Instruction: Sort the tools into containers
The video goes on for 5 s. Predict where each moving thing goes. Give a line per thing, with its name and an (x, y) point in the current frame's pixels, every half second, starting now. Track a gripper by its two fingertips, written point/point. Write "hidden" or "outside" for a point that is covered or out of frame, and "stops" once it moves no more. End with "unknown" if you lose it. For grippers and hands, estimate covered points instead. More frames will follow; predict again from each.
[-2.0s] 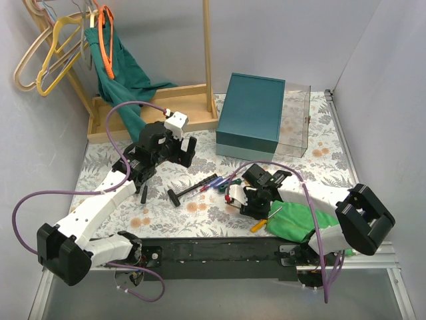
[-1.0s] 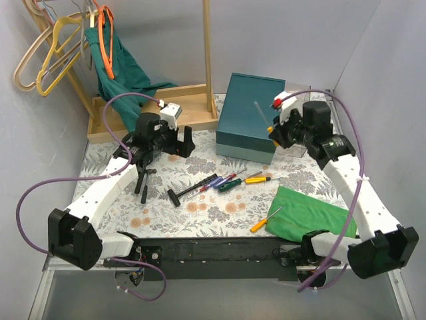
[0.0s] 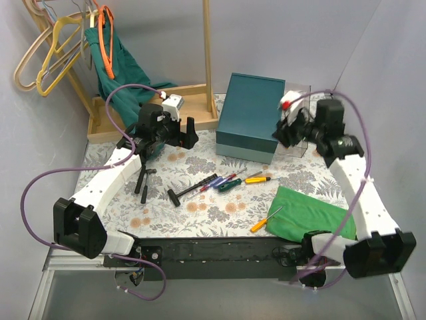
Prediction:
orange screwdriver: (266, 220) (266, 220) (265, 220) (268, 188) (274, 125) (291, 114) hidden (292, 113) (292, 113) (292, 113) hidden
yellow and black screwdriver: (262, 179) (262, 179) (262, 179) (262, 179) (262, 179) (262, 179) (262, 179) (262, 179) (262, 180) (262, 186) (273, 133)
robot's right gripper: (272, 135)/(279, 126) (262, 219)/(257, 210) (262, 227)/(256, 221) (249, 208)/(249, 208) (266, 115)/(266, 114) (288, 100)/(292, 99) (250, 124)/(257, 116) (249, 182)/(249, 175) (258, 184)/(258, 177) (263, 186)/(263, 186) (266, 128)/(266, 128)

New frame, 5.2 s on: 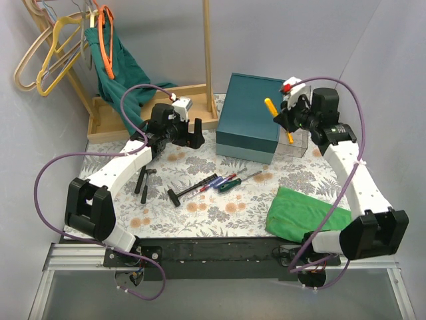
yellow and black screwdriver: (276, 116) (287, 118) hidden (292, 122) (292, 122) (292, 122) (292, 122) (292, 122) (292, 122) hidden (289, 117)
green screwdriver: (238, 182) (238, 182) (238, 182) (238, 182) (237, 181) (235, 180) (234, 182) (280, 95) (296, 112) (299, 126) (298, 128)
robot's right gripper: (277, 117)/(277, 117) (285, 103)/(295, 102) (236, 168)/(237, 157) (238, 192)/(236, 183) (236, 189)/(234, 182) (234, 187)/(230, 180) (232, 185)/(232, 184) (288, 87)/(291, 86) (289, 104)/(296, 104) (222, 177)/(221, 167) (223, 190)/(220, 181)

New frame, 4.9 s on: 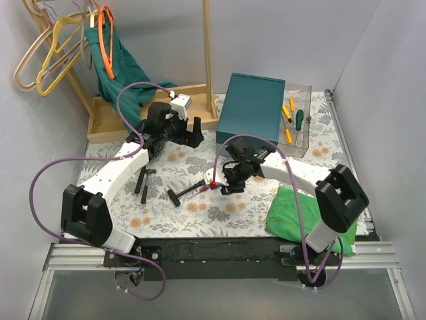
blue and red screwdriver: (228, 178) (230, 180) (251, 140) (281, 85) (296, 118) hidden (287, 124) stops
blue and red screwdriver: (206, 187) (206, 187) (206, 187) (206, 187) (206, 187) (206, 187) (206, 187) (207, 188) (216, 181) (265, 99) (290, 103)
robot's left gripper: (182, 131)/(203, 138) (179, 132)/(201, 139) (180, 132)/(201, 139) (184, 135)/(205, 141) (185, 134)/(205, 140) (184, 130)/(205, 136) (183, 129)/(204, 134) (183, 129)/(204, 134) (183, 128)/(204, 134) (187, 126)/(209, 130) (194, 116)/(215, 122)
robot's right gripper: (226, 194)/(223, 185) (226, 184)/(223, 176) (229, 182)/(229, 182) (287, 73)/(287, 73) (286, 102)/(302, 102) (217, 165)/(216, 148) (216, 191)/(210, 178) (220, 192)/(216, 184) (225, 184)/(225, 183) (284, 108)/(285, 107) (294, 112)/(301, 113)

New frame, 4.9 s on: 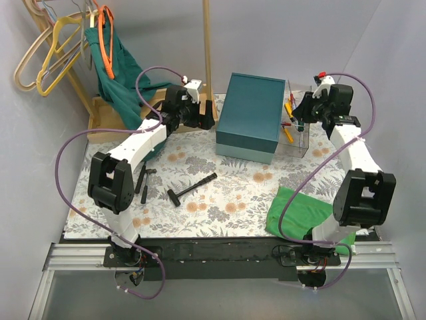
blue and red screwdriver: (292, 100) (282, 112) hidden hidden hidden hidden hidden hidden hidden hidden hidden
clear plastic drawer: hidden hidden hidden hidden hidden hidden (271, 127) (284, 130) stops
robot's left gripper: (194, 118)/(214, 123) (196, 110)/(216, 118) (202, 116)/(217, 126) (202, 116)/(218, 126) (196, 98)/(217, 106) (204, 95)/(223, 102) (203, 106)/(222, 113) (202, 105)/(221, 112) (177, 110)/(199, 121) (135, 128)/(161, 136) (110, 141)/(138, 142)
robot's right gripper: (293, 112)/(297, 112) (323, 104)/(323, 104) (308, 123)/(308, 123) (283, 113)/(283, 113) (279, 118)/(284, 120) (277, 123)/(281, 125) (296, 127)/(299, 128) (313, 127)/(318, 129) (278, 113)/(285, 108) (202, 180)/(201, 171) (186, 189)/(184, 182)

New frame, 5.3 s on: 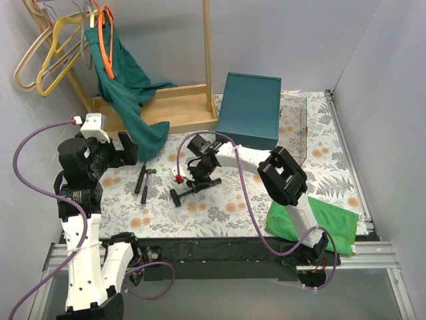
black mallet: (194, 191) (217, 132) (267, 107) (299, 119) (289, 131) stops
large claw hammer: (144, 170) (144, 170) (144, 170) (144, 170) (144, 170) (144, 170) (144, 170) (146, 170) (162, 173) (193, 191) (206, 202)
robot's left gripper: (109, 144)/(137, 144) (120, 135)/(145, 139) (148, 124)/(168, 131) (155, 122)/(175, 130) (149, 156)/(170, 163) (135, 170)/(155, 173) (136, 175)/(147, 176) (138, 179)/(143, 179) (161, 172)/(165, 174) (190, 197)/(193, 200) (192, 192)/(199, 203)
robot's right gripper: (195, 192)/(194, 191) (196, 164)/(196, 164) (293, 84)/(293, 84) (297, 121)/(297, 121) (288, 120)/(294, 121) (293, 128)/(300, 129) (294, 133)/(301, 134) (293, 138)/(299, 138) (293, 138)/(299, 138) (258, 154)/(262, 149) (237, 191)/(237, 183)

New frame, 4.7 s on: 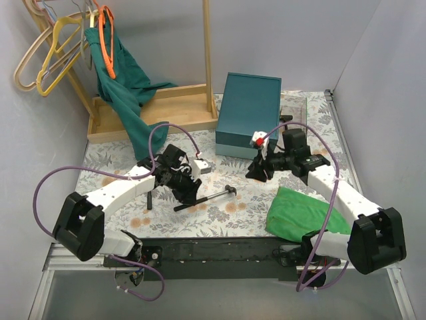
large claw hammer: (206, 198) (206, 205) (207, 205) (219, 188) (267, 99) (307, 109) (296, 117) (287, 125) (282, 130) stops
small claw hammer: (149, 189) (149, 189) (149, 189) (149, 189) (149, 189) (149, 189) (149, 189) (149, 189) (156, 189) (182, 192) (202, 193)
robot's left gripper: (193, 200)/(195, 203) (187, 177)/(198, 189) (163, 151)/(178, 158) (164, 147)/(180, 154) (170, 139)/(185, 145) (166, 142)/(182, 147) (157, 148)/(175, 153) (150, 172)/(165, 174) (141, 182)/(155, 184) (177, 184)/(179, 185) (215, 185)/(221, 195)
robot's right gripper: (245, 175)/(248, 168) (228, 194)/(227, 186) (217, 205)/(214, 198) (219, 182)/(219, 182) (285, 101)/(285, 101) (306, 116)/(306, 116) (279, 127)/(287, 127) (299, 118)/(309, 119) (302, 132)/(311, 133) (303, 130)/(312, 131) (297, 140)/(305, 139)

